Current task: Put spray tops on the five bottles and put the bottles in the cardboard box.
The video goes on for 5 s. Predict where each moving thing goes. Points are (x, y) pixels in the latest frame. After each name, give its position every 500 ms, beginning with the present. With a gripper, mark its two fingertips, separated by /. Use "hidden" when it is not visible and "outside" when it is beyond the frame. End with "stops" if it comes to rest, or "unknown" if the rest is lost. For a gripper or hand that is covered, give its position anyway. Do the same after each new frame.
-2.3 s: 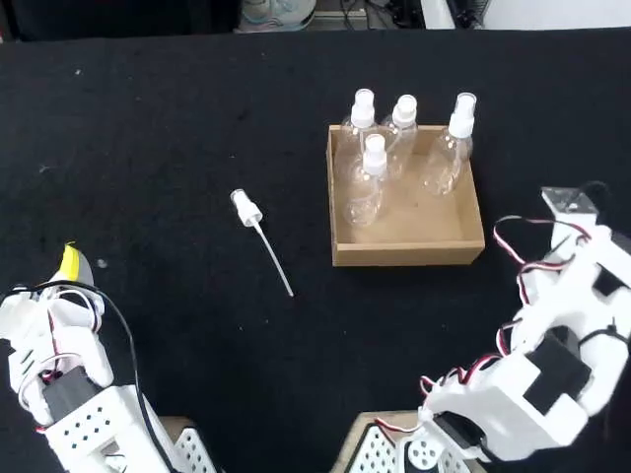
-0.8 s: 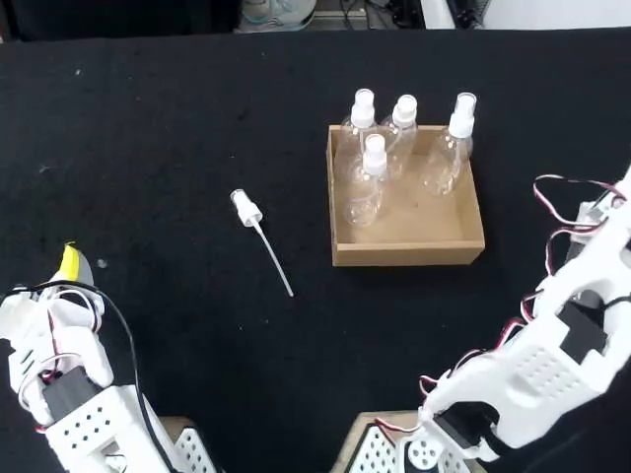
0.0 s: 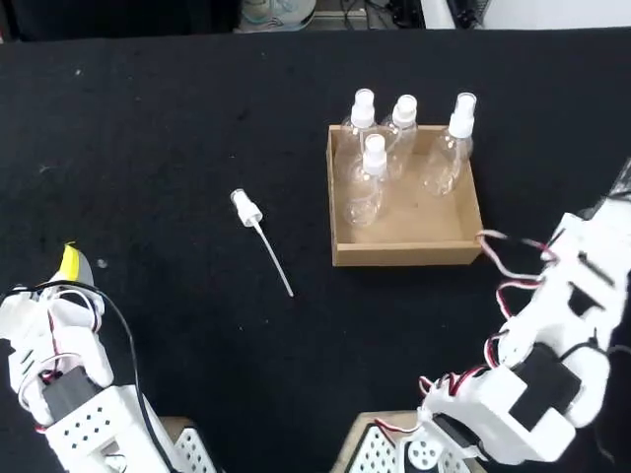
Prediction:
clear plastic bottle: hidden (590, 226) (593, 222) (601, 211) (606, 208) (606, 216) (610, 219) (607, 216) (601, 210) (568, 212) (515, 220)
left gripper: (67, 246)/(72, 245) (67, 246)/(72, 245) (67, 246)/(72, 245) (67, 246)/(72, 245) (67, 246)/(72, 245) (67, 246)/(72, 245) (67, 246)/(72, 245) (67, 246)/(72, 245) (67, 246)/(72, 245) (100, 242)/(105, 242) (155, 235)/(161, 236)
right gripper: (581, 214)/(611, 230) (572, 212)/(611, 232) (575, 204)/(614, 229) (585, 189)/(622, 217) (590, 183)/(626, 212) (590, 190)/(626, 219) (594, 193)/(628, 223) (594, 191)/(626, 220) (588, 187)/(622, 212) (550, 190)/(589, 211) (493, 201)/(538, 213)

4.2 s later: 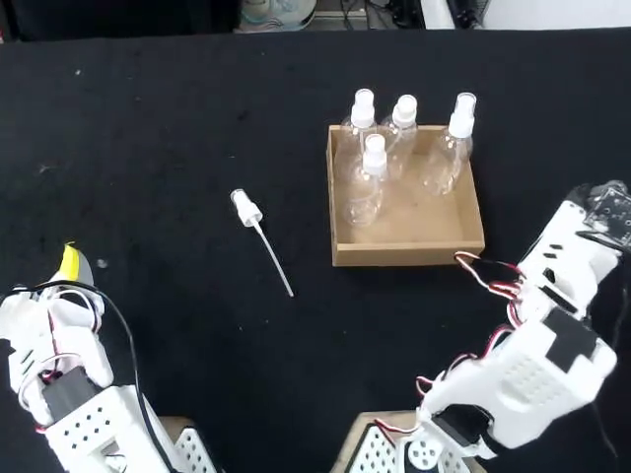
clear plastic bottle: (599, 207) (547, 215) (494, 223) (450, 231) (445, 240) (439, 249) (438, 249) (438, 249) (438, 249) (426, 251) (367, 259)
white spray top with tube: (256, 229) (256, 229) (256, 229) (256, 229) (256, 229) (256, 229) (212, 243) (177, 257) (181, 269) (179, 257) (168, 199)
left gripper: (67, 246)/(72, 245) (122, 239)/(128, 240) (177, 232)/(183, 234) (222, 225)/(232, 227) (228, 219)/(254, 217) (235, 214)/(275, 206) (193, 228)/(230, 215) (158, 242)/(195, 225) (153, 250)/(197, 238) (162, 237)/(193, 224) (152, 181)/(187, 169)
right gripper: (585, 184)/(620, 209) (527, 194)/(569, 212) (470, 205)/(517, 215) (423, 215)/(475, 218) (416, 223)/(469, 226) (410, 232)/(462, 235) (410, 232)/(462, 235) (410, 232)/(461, 235) (410, 232)/(461, 235) (398, 234)/(448, 234) (336, 247)/(379, 234)

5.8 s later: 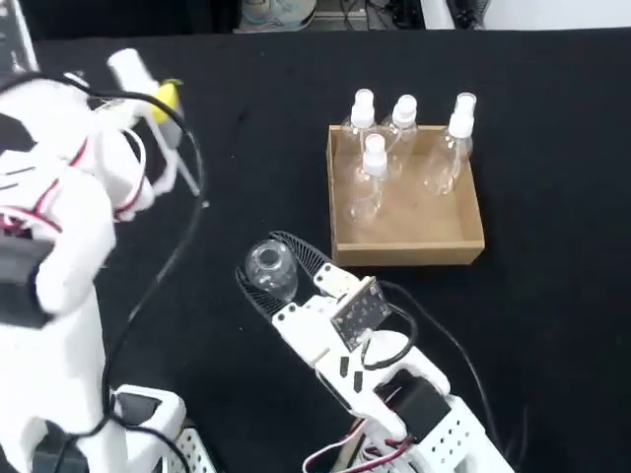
clear plastic bottle: (272, 271) (273, 272) (273, 273) (273, 273) (273, 273) (273, 273) (273, 274) (273, 274) (310, 270) (397, 237) (450, 202)
white spray top with tube: (150, 106) (188, 115) (227, 123) (242, 142) (251, 162) (259, 186) (264, 222) (269, 258) (304, 246) (399, 205) (456, 172)
left gripper: (136, 91)/(178, 83) (174, 98)/(218, 96) (211, 105)/(257, 110) (226, 122)/(272, 130) (236, 143)/(281, 152) (243, 163)/(287, 174) (238, 183)/(282, 195) (233, 204)/(277, 217) (189, 188)/(219, 194) (144, 217)/(153, 216) (160, 240)/(168, 238)
right gripper: (238, 268)/(270, 233) (238, 269)/(270, 234) (238, 270)/(269, 235) (238, 270)/(269, 236) (238, 270)/(269, 236) (238, 270)/(269, 236) (238, 270)/(269, 236) (238, 270)/(269, 236) (273, 260)/(315, 230) (362, 215)/(421, 203) (420, 174)/(480, 175)

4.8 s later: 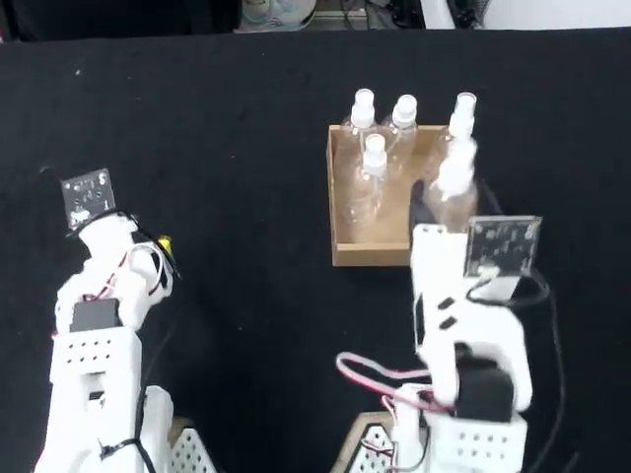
clear plastic bottle: (451, 207) (449, 195) (445, 187) (442, 184) (437, 183) (430, 183) (423, 183) (423, 183) (421, 190) (420, 191) (426, 201)
white spray top with tube: (456, 174) (456, 167) (453, 162) (450, 160) (445, 159) (437, 158) (430, 158) (429, 158) (427, 164) (427, 167) (435, 174)
right gripper: (418, 180)/(481, 181) (423, 165)/(478, 167) (421, 160)/(470, 161) (419, 159)/(467, 159) (414, 158)/(461, 159) (407, 158)/(452, 160) (400, 159)/(444, 161) (400, 159)/(443, 161) (399, 166)/(441, 168) (398, 169)/(441, 170) (404, 178)/(450, 179)

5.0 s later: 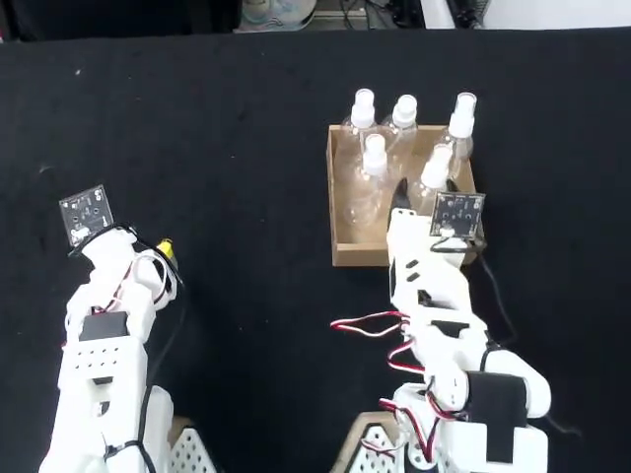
white spray top with tube: (435, 174) (435, 176) (433, 178) (421, 178) (425, 181) (437, 182) stops
left gripper: (162, 242)/(170, 240) (162, 242)/(170, 240) (162, 242)/(170, 240) (162, 242)/(170, 240) (162, 242)/(170, 240) (162, 242)/(170, 240) (162, 242)/(170, 240) (159, 252)/(166, 251) (152, 281)/(159, 281) (146, 318)/(153, 318) (144, 350)/(151, 350)
right gripper: (404, 178)/(450, 179) (404, 179)/(450, 180) (403, 180)/(447, 182) (391, 179)/(436, 180) (392, 185)/(450, 189) (404, 185)/(460, 191) (409, 188)/(467, 194) (413, 208)/(457, 212) (417, 252)/(433, 253) (418, 290)/(428, 291) (418, 307)/(426, 307)

